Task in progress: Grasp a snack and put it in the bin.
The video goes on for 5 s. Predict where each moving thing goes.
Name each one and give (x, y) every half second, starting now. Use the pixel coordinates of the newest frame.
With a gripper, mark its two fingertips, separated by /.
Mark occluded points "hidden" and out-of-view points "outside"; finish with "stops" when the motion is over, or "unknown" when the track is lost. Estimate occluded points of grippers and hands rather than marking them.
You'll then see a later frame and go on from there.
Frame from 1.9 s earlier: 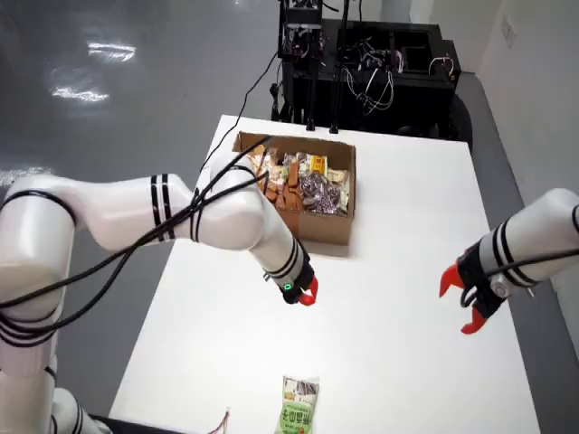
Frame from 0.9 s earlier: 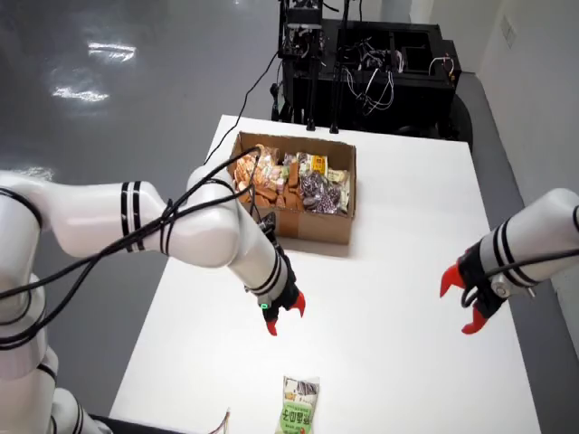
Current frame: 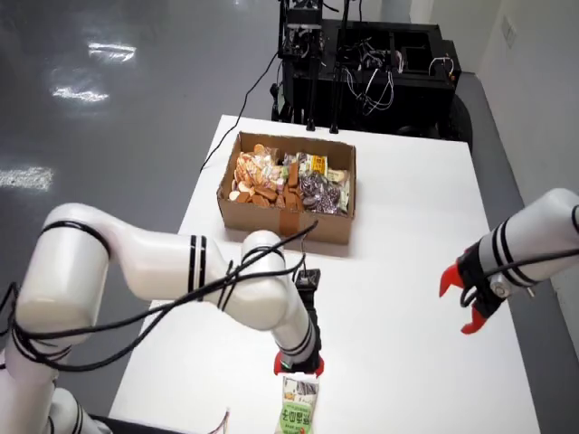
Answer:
green and white snack packet: (297, 408) (297, 408) (297, 408) (297, 408) (297, 408) (297, 408) (297, 408) (301, 408) (306, 408) (319, 381) (330, 338)
left gripper: (276, 375)/(318, 377) (289, 391)/(328, 394) (284, 395)/(323, 397) (280, 400)/(319, 401) (279, 408)/(318, 410) (279, 413)/(318, 414) (280, 412)/(316, 413) (285, 414)/(315, 414) (293, 417)/(315, 415) (310, 387)/(326, 383) (323, 343)/(335, 337)

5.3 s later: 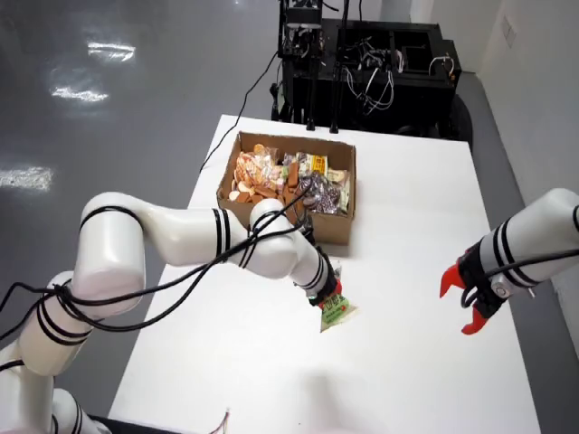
green and white snack packet: (335, 297) (337, 215) (329, 173) (321, 130) (313, 144) (306, 196) stops
left gripper: (329, 305)/(339, 295) (329, 224)/(338, 214) (324, 177)/(330, 169) (318, 129)/(322, 123) (312, 123)/(317, 108) (305, 144)/(316, 114) (310, 156)/(316, 138) (317, 174)/(322, 162) (323, 193)/(329, 185) (328, 238)/(333, 231) (333, 287)/(337, 280)

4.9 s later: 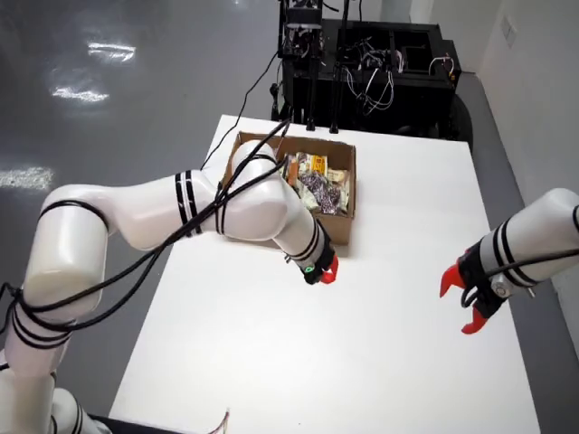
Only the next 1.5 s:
left gripper: (332, 280)/(336, 273) (334, 310)/(337, 304) (324, 319)/(327, 312) (316, 296)/(319, 288)

